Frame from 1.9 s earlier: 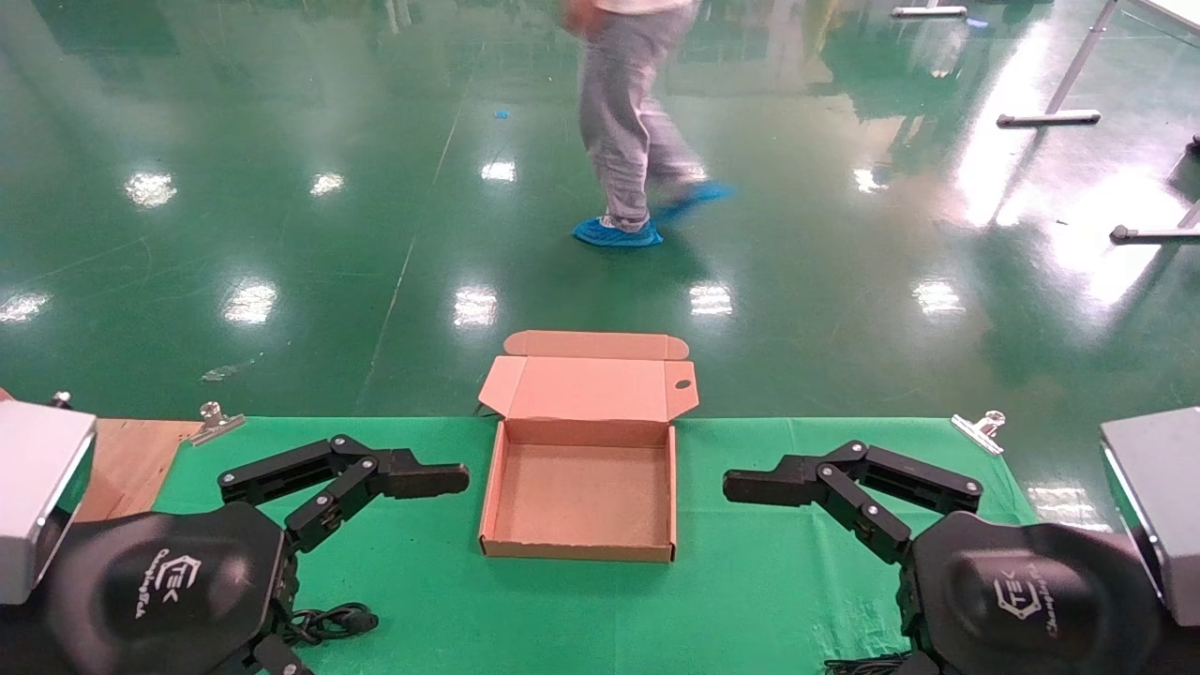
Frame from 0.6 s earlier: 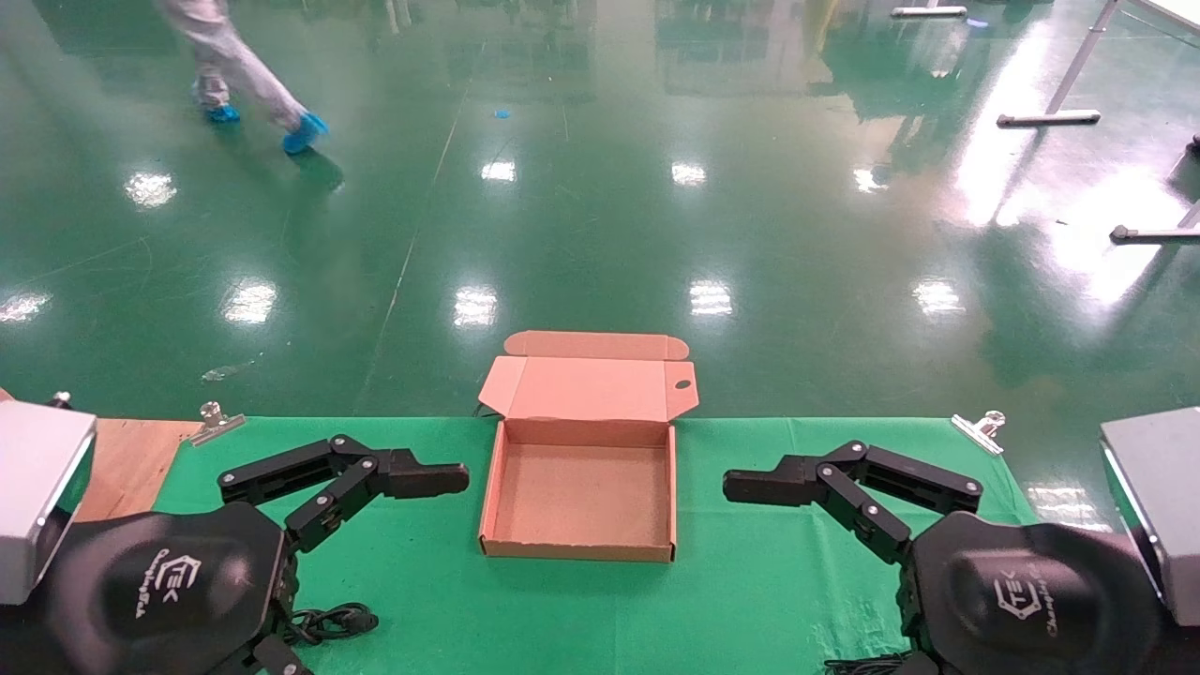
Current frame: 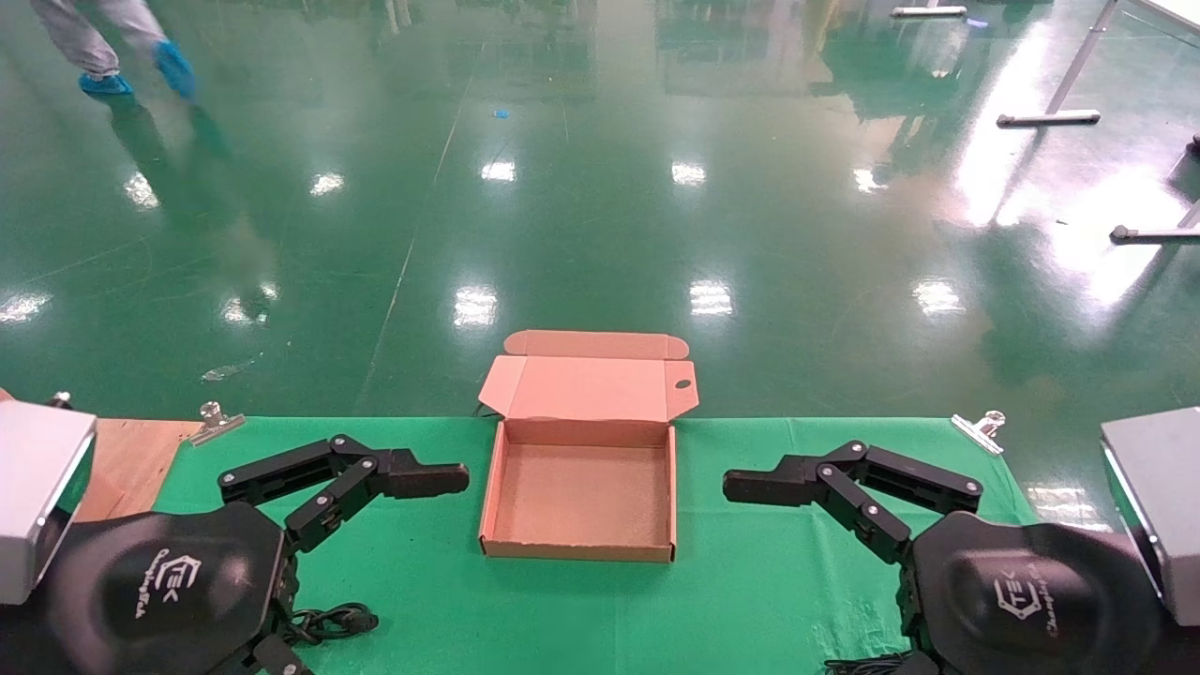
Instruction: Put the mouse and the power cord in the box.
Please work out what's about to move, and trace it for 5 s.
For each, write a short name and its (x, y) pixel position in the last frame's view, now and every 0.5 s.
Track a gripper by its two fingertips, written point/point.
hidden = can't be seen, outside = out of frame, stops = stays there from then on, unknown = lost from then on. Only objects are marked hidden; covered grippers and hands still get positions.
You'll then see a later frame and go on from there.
robot's left gripper: (444, 671)/(448, 500) (444, 671)/(448, 500) (444, 671)/(448, 500) (444, 671)/(448, 500) (444, 671)/(448, 500) (444, 671)/(448, 500) (444, 671)/(448, 500) (444, 671)/(448, 500) (444, 671)/(449, 500) outside/(473, 550) (334, 659)/(350, 573)
robot's right gripper: outside/(737, 536) outside/(737, 536) outside/(737, 536) outside/(737, 536) outside/(737, 536) outside/(737, 536) outside/(737, 536) outside/(737, 536) outside/(736, 536) outside/(753, 587) outside/(855, 596)

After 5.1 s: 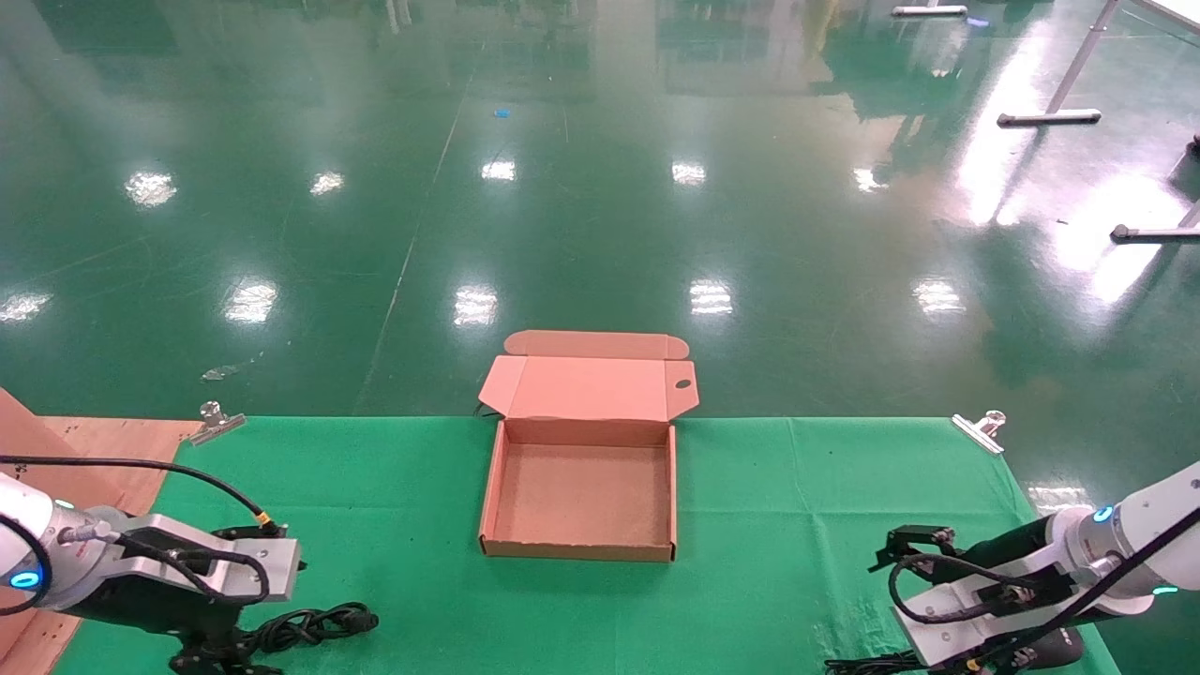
black bundled power cord: (302, 628) (302, 628) (302, 628) (301, 633) (300, 637) (333, 566) (415, 381) (475, 338) (521, 390) (567, 442) (580, 459)
black wired mouse: (1026, 641) (1026, 641) (1026, 641) (1022, 642) (1019, 643) (949, 586) (777, 445) (708, 390) stops
robot's left gripper: (308, 657)/(326, 573) (287, 671)/(305, 591) outside/(289, 605) outside/(275, 620) (264, 662)/(272, 628) (291, 596)/(295, 579) (369, 401)/(372, 385) (446, 301)/(447, 286) (527, 354)/(526, 340) (554, 439)/(554, 426) (559, 449)/(560, 433)
robot's right gripper: outside/(869, 600) outside/(876, 613) (909, 648)/(872, 578) (902, 646)/(872, 589) (890, 650)/(874, 622) (865, 613)/(861, 606) (779, 425)/(777, 420) (688, 282)/(687, 277) (692, 297)/(691, 292) (708, 335)/(707, 330) (699, 353)/(698, 349)

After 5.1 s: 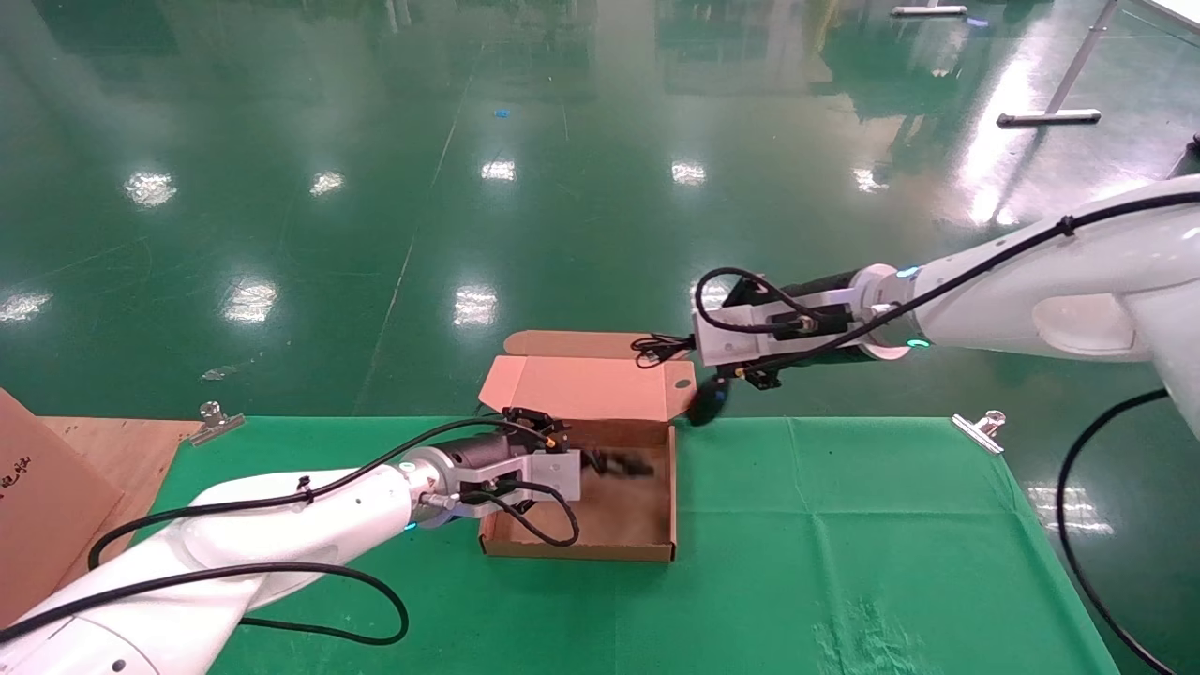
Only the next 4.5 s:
black wired mouse: (705, 392) (658, 405) (633, 439) (608, 474) (583, 508) stops
robot's left gripper: (559, 446)/(559, 428) (493, 409)/(486, 370) (350, 440)/(330, 380) (304, 473)/(279, 407) (316, 484)/(293, 419) (324, 478)/(299, 414) (378, 455)/(345, 386) (425, 448)/(389, 370) (452, 494)/(425, 390) (448, 643)/(447, 482)
robot's right gripper: (691, 353)/(691, 349) (620, 350)/(619, 346) (537, 407)/(536, 402) (546, 470)/(545, 466) (581, 478)/(579, 472) (576, 496)/(570, 476) (559, 560)/(559, 500) (563, 586)/(581, 495) (618, 605)/(640, 490) outside/(727, 526)

